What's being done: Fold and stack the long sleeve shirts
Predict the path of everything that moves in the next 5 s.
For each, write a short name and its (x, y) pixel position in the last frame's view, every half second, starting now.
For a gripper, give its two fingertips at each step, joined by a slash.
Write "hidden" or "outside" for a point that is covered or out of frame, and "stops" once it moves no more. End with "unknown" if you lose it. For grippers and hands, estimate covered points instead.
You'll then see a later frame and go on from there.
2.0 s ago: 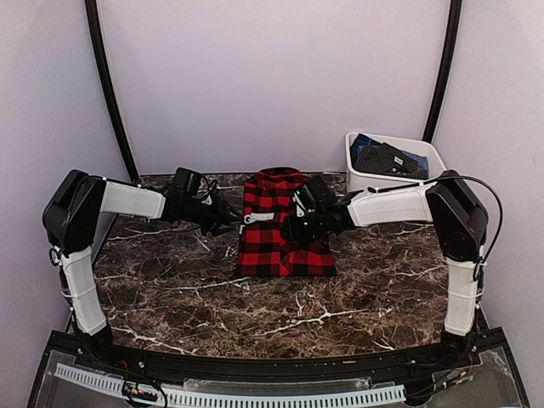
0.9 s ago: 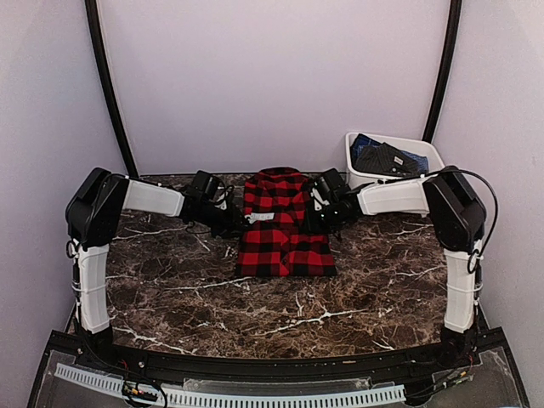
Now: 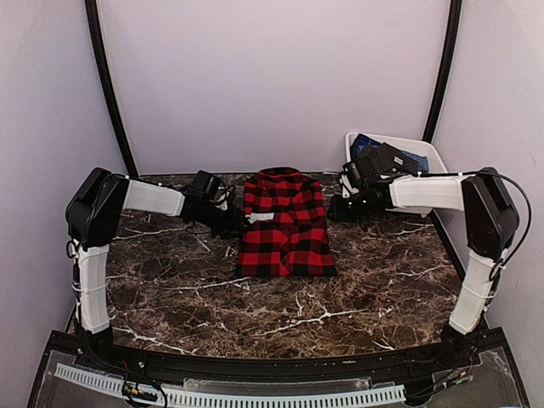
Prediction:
robot's left gripper: (244, 234)/(252, 229) (246, 235)/(253, 231) (250, 231)/(252, 229) (250, 228)/(251, 227) (247, 216)/(248, 215) (243, 229)/(248, 227) (231, 220)/(251, 213) (241, 202)/(256, 197) (275, 244)/(283, 241) (274, 256)/(282, 253) (259, 248)/(268, 244)
robot's right gripper: (327, 215)/(338, 216) (319, 231)/(329, 232) (316, 229)/(322, 229) (319, 223)/(319, 223) (317, 207)/(317, 207) (312, 216)/(324, 216) (310, 202)/(335, 202) (304, 197)/(328, 197) (300, 235)/(317, 235) (306, 253)/(320, 252) (290, 261)/(302, 259)

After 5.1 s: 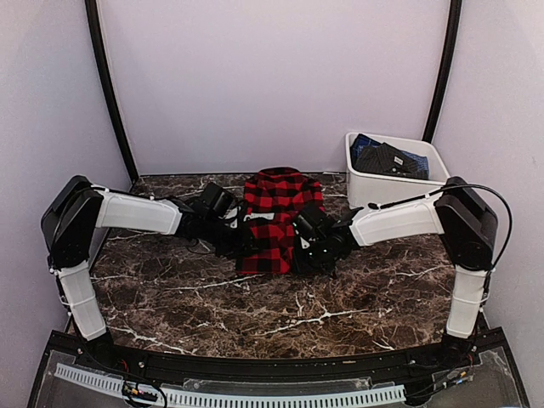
red and black plaid shirt: (284, 222) (284, 222) (284, 222) (284, 222) (284, 222) (283, 226) (275, 250) (275, 246) (276, 232) (274, 267) (272, 271)
robot's left gripper: (252, 254)/(260, 250) (234, 268)/(242, 265) (230, 272)/(238, 269) (232, 272)/(241, 269) (237, 272)/(244, 270) (239, 274)/(240, 274) (221, 296)/(221, 296) (223, 252)/(223, 252) (241, 213)/(241, 213) (237, 243)/(237, 243) (227, 235)/(227, 235)
robot's right gripper: (294, 269)/(306, 267) (310, 249)/(321, 250) (327, 267)/(333, 267) (329, 268)/(338, 268) (328, 269)/(335, 270) (330, 272)/(331, 272) (325, 294)/(325, 294) (319, 239)/(319, 239) (311, 207)/(311, 207) (314, 246)/(314, 246) (323, 237)/(323, 237)

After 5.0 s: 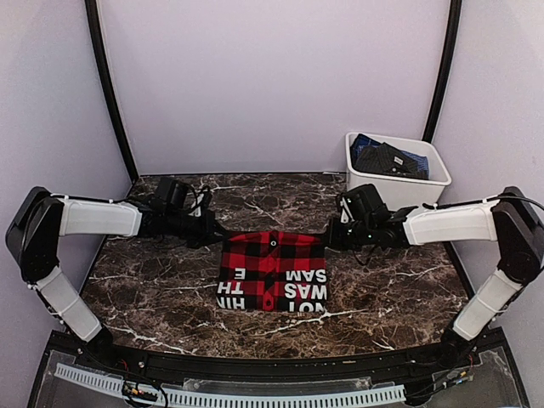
red and black plaid shirt: (272, 271) (268, 264) (266, 261) (267, 258) stops
robot's left gripper: (227, 235)/(228, 235) (213, 231)/(226, 223) (230, 223)/(236, 220) (256, 238)/(261, 236) (251, 230)/(258, 227) (229, 251)/(237, 248) (220, 273)/(228, 270) (210, 255)/(221, 250) (212, 261)/(224, 257) (215, 261)/(227, 257) (225, 259)/(230, 257)
robot's right gripper: (323, 237)/(323, 237) (315, 217)/(328, 219) (272, 221)/(282, 221) (271, 238)/(278, 238) (280, 228)/(289, 228) (296, 230)/(303, 230) (299, 228)/(306, 228) (303, 236)/(311, 236) (308, 279)/(314, 279) (310, 280)/(317, 280) (313, 255)/(321, 255)

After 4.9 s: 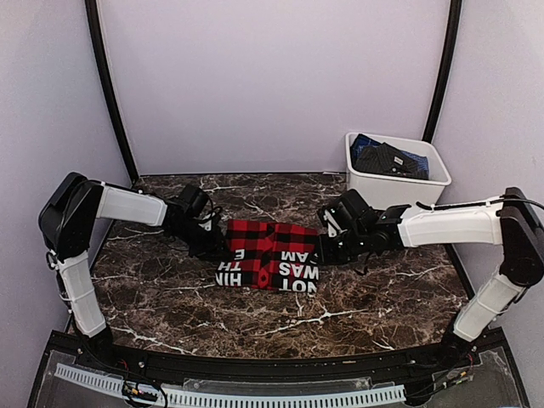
red and black plaid shirt: (268, 255) (258, 249) (248, 242) (236, 233) (233, 232) (231, 233) (236, 241) (259, 264) (259, 264) (259, 264) (255, 258)
robot's left gripper: (223, 259)/(230, 257) (228, 259)/(230, 258) (223, 251)/(224, 251) (227, 202)/(228, 202) (250, 198)/(251, 197) (253, 208)/(254, 207) (264, 219)/(265, 218) (290, 249)/(307, 245) (216, 237)/(233, 231) (216, 254)/(233, 248) (232, 259)/(234, 258)
robot's right gripper: (311, 257)/(320, 257) (313, 258)/(321, 258) (309, 264)/(314, 264) (259, 253)/(262, 253) (208, 256)/(212, 258) (232, 258)/(238, 261) (280, 233)/(289, 238) (312, 232)/(332, 240) (300, 261)/(319, 264) (293, 262)/(310, 263) (289, 255)/(290, 255)

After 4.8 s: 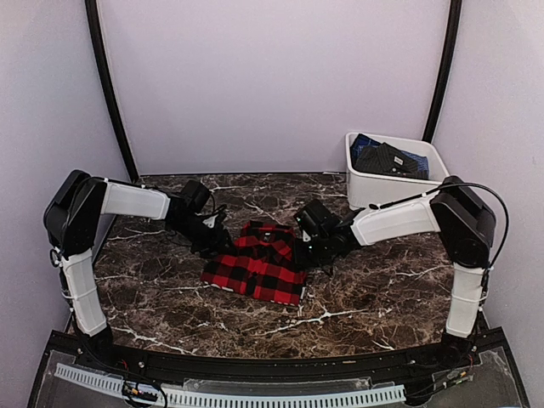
red and black plaid shirt: (258, 263) (251, 251) (265, 267) (269, 265) (269, 265) (269, 265) (269, 265) (269, 265) (269, 265) (300, 268) (318, 271)
robot's left gripper: (225, 258)/(236, 254) (228, 241)/(231, 240) (207, 256)/(227, 250) (208, 254)/(224, 249) (214, 252)/(228, 246) (214, 256)/(228, 250) (213, 267)/(227, 262) (217, 270)/(231, 264) (217, 269)/(231, 264) (218, 265)/(232, 260) (218, 264)/(232, 258)
robot's right gripper: (292, 261)/(300, 261) (278, 243)/(279, 243) (300, 252)/(303, 252) (306, 246)/(321, 244) (303, 247)/(308, 247) (310, 255)/(315, 255) (305, 236)/(321, 236) (310, 251)/(328, 251) (308, 272)/(320, 272) (338, 275)/(339, 275) (367, 255)/(382, 258)

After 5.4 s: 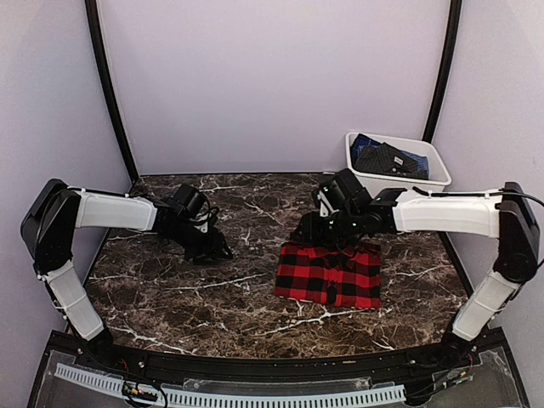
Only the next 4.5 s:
red and black plaid shirt: (328, 273) (344, 274) (371, 277) (397, 279) stops
robot's left gripper: (218, 262)/(232, 257) (216, 261)/(230, 255) (217, 255)/(231, 249) (218, 256)/(232, 250) (218, 256)/(232, 250) (218, 256)/(232, 250) (218, 252)/(232, 247) (216, 214)/(234, 208) (195, 161)/(219, 154) (186, 156)/(213, 148)
robot's right gripper: (294, 237)/(310, 241) (286, 261)/(301, 265) (336, 269)/(351, 276) (373, 269)/(388, 279) (362, 258)/(378, 266) (342, 260)/(358, 267) (346, 254)/(365, 261) (314, 196)/(343, 203) (314, 140)/(344, 148) (327, 138)/(359, 146)

